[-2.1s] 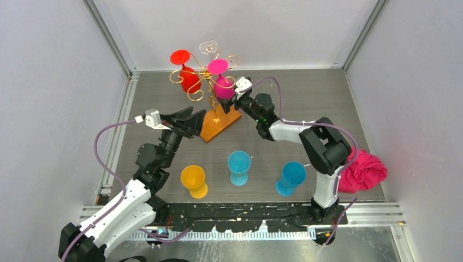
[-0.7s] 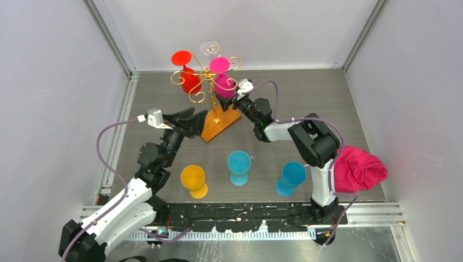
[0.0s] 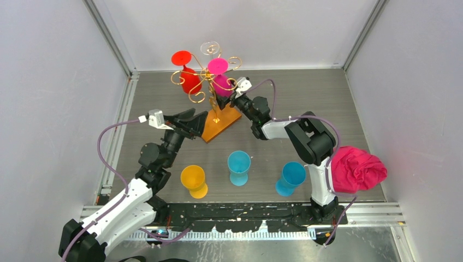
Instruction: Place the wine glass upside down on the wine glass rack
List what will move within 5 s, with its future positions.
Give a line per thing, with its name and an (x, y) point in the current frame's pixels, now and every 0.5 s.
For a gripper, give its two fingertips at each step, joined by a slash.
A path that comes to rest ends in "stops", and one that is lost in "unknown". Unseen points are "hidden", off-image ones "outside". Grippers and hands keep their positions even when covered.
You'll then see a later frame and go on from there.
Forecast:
pink wine glass: (221, 78) (220, 77) (221, 77) (224, 80) (224, 80) (223, 79) (222, 78) (224, 78) (227, 78) (231, 76) (235, 74)
robot's right gripper: (213, 93)/(229, 80) (213, 91)/(226, 81) (215, 91)/(227, 81) (217, 93)/(230, 83) (217, 93)/(230, 83) (216, 93)/(228, 82) (215, 92)/(228, 81) (217, 91)/(230, 80) (220, 90)/(234, 79) (224, 88)/(238, 79) (228, 84)/(244, 75)

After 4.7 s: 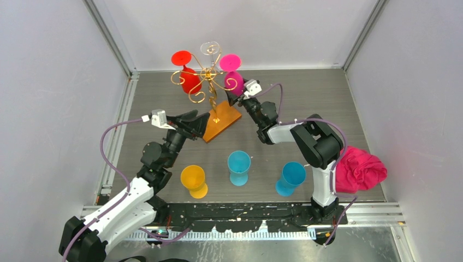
robot's left gripper: (197, 110)/(208, 112) (197, 110)/(208, 112) (198, 111)/(209, 113) (198, 111)/(209, 113) (198, 111)/(209, 113) (198, 111)/(209, 113) (198, 110)/(209, 112) (198, 111)/(209, 113) (197, 110)/(207, 113) (189, 114)/(201, 117) (183, 144)/(196, 147)
robot's right gripper: (226, 87)/(240, 78) (229, 83)/(245, 75) (233, 81)/(249, 74) (231, 78)/(246, 70) (228, 81)/(243, 73) (227, 83)/(242, 74) (228, 86)/(243, 77) (227, 88)/(244, 77) (225, 89)/(243, 77) (227, 93)/(246, 79) (237, 93)/(258, 81)

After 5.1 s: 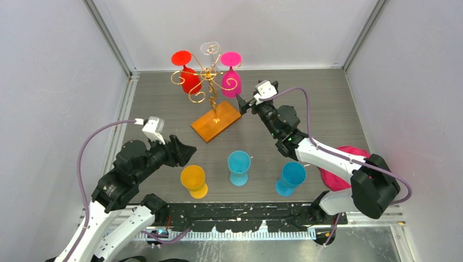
yellow wine glass: (194, 181) (194, 181) (194, 181) (201, 176) (194, 170) (196, 150) (198, 129) (191, 111) (189, 108) (192, 110) (194, 111)
robot's left gripper: (183, 145)/(196, 147) (180, 168)/(190, 169) (181, 173)/(189, 173) (187, 174)/(188, 174) (181, 171)/(181, 171) (171, 166)/(171, 166) (185, 139)/(185, 139) (185, 119)/(185, 119) (186, 120)/(186, 120) (192, 119)/(192, 119) (193, 121)/(192, 121)
robot's right gripper: (237, 93)/(258, 81) (245, 93)/(267, 83) (250, 92)/(274, 82) (255, 92)/(279, 83) (259, 92)/(284, 84) (263, 82)/(288, 79) (269, 78)/(289, 78) (253, 78)/(260, 81) (239, 80)/(233, 86) (232, 81)/(222, 89) (227, 83)/(219, 89)

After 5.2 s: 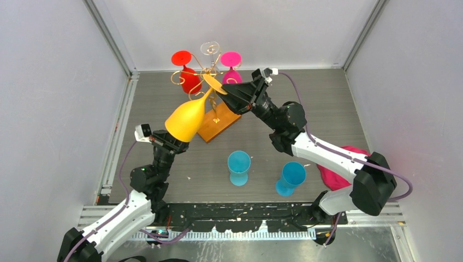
yellow wine glass: (192, 111) (185, 114) (181, 102) (177, 96) (172, 94) (167, 97) (169, 96) (173, 93) (177, 90) (180, 91) (183, 91)
robot's left gripper: (192, 121)/(192, 121) (186, 124)/(184, 124) (180, 132)/(174, 131) (173, 133)/(171, 130) (171, 134)/(172, 131) (166, 130)/(167, 127) (163, 120)/(169, 113) (157, 106)/(166, 96) (160, 94)/(170, 82) (171, 77)/(179, 64) (169, 82)/(173, 68)
robot's right gripper: (222, 85)/(217, 89) (213, 90)/(210, 92) (207, 91)/(207, 91) (197, 89)/(197, 89) (183, 81)/(183, 81) (172, 89)/(172, 89) (173, 85)/(173, 85) (176, 80)/(176, 80) (178, 79)/(178, 79) (180, 79)/(180, 79) (183, 79)/(183, 79)

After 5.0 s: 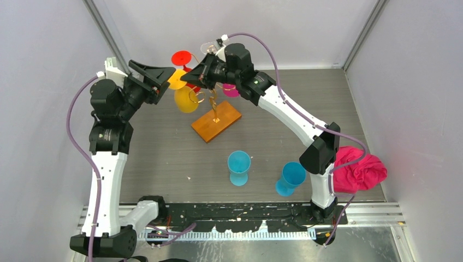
robot's left gripper: (169, 82)/(173, 68) (167, 86)/(171, 73) (174, 96)/(177, 82) (174, 92)/(177, 79) (175, 86)/(176, 75) (175, 84)/(176, 74) (175, 84)/(176, 75) (176, 78)/(176, 77) (180, 79)/(180, 78) stops
robot's right gripper: (182, 79)/(183, 79) (185, 77)/(185, 77) (187, 76)/(187, 76) (188, 74)/(188, 74) (188, 75)/(188, 75) (189, 79)/(189, 79) (185, 82)/(186, 82) (186, 80)/(186, 80) (184, 80)/(188, 83) (186, 80)/(191, 84) (188, 80)/(193, 84)

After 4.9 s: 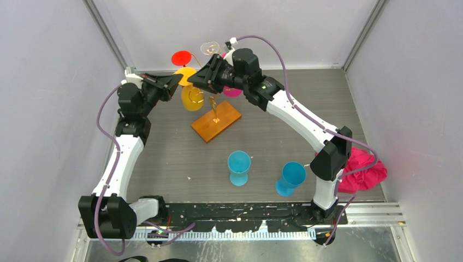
yellow wine glass: (190, 90) (189, 89) (186, 85) (183, 85) (180, 85) (177, 87) (178, 94) (181, 96) stops
robot's left gripper: (181, 76)/(181, 75) (180, 75)/(180, 75) (177, 72)/(177, 71) (174, 72)/(174, 71) (170, 71)/(170, 71) (169, 72)/(169, 72) (172, 80)/(172, 78) (172, 89)/(172, 82) (170, 97)/(171, 88) (167, 110)/(172, 104) (179, 137)/(185, 136)
robot's right gripper: (188, 80)/(193, 84) (191, 78)/(195, 82) (192, 80)/(197, 84) (193, 78)/(197, 82) (193, 78)/(198, 82) (194, 78)/(198, 82) (194, 78)/(199, 82) (195, 78)/(199, 81) (198, 75)/(203, 78) (221, 72)/(229, 73) (271, 86)/(283, 88)

